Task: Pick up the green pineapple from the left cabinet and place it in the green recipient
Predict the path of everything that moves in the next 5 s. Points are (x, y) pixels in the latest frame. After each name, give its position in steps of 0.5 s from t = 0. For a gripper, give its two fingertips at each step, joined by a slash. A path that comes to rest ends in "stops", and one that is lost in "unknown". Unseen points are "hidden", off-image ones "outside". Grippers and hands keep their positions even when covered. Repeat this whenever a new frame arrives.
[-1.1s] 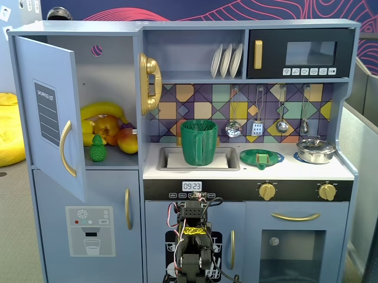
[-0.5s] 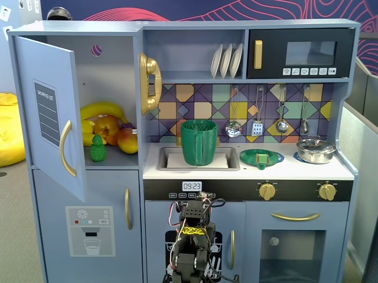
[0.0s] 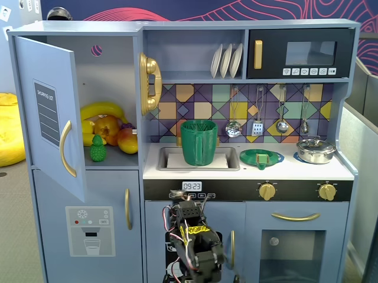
gripper: (186, 253)/(185, 253) (149, 199)/(149, 199) (134, 166)/(119, 172) (122, 157)/(103, 163) (120, 149)/(101, 155) (117, 150)/(98, 156) (111, 148)/(93, 155) (107, 149)/(89, 156) (104, 150)/(87, 157) (104, 147)/(99, 149) (104, 144)/(99, 147)

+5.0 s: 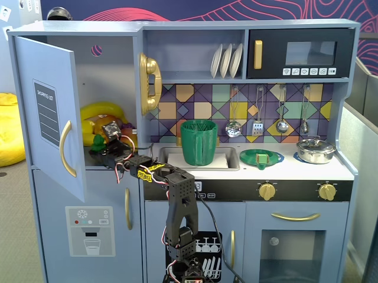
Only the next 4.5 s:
green toy pineapple: (98, 148) (104, 139) (127, 138) (148, 136) hidden hidden hidden hidden hidden hidden
gripper: (104, 144)/(99, 147) (102, 135)/(98, 139) (131, 130)/(127, 135) (179, 128)/(174, 130) (199, 112)/(194, 113) (204, 107)/(190, 110) (208, 107)/(186, 111) (206, 148)/(187, 151) (204, 209)/(204, 209) (205, 254)/(205, 254)

